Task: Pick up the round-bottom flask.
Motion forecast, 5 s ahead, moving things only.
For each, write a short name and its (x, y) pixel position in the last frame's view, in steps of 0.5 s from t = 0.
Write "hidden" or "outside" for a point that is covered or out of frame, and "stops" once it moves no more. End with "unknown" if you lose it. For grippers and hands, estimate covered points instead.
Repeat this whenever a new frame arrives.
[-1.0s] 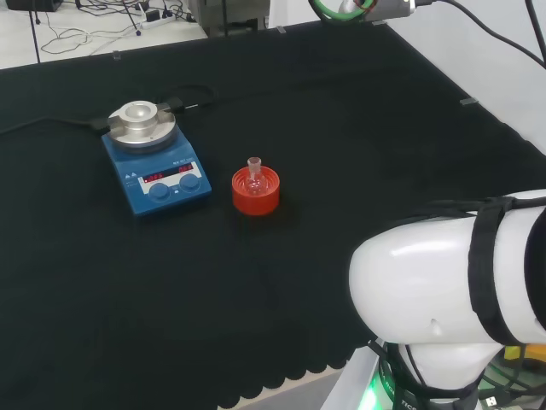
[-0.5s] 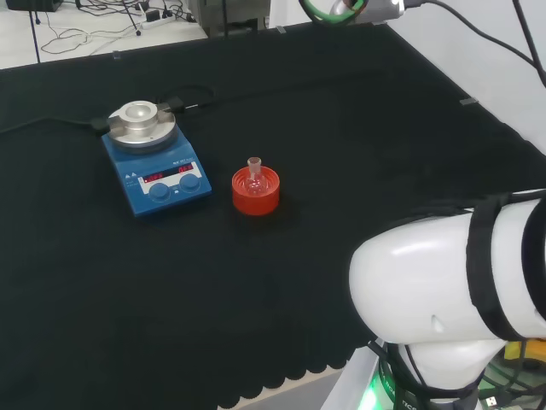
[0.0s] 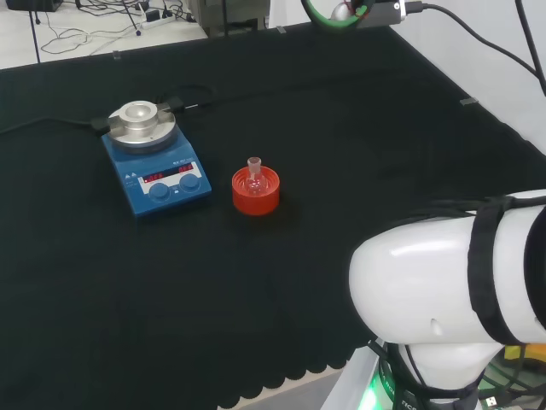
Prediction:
robot's hand: outside outside (300, 13) (296, 85) (282, 130) (268, 137) (258, 162) (253, 158) (256, 162) stops

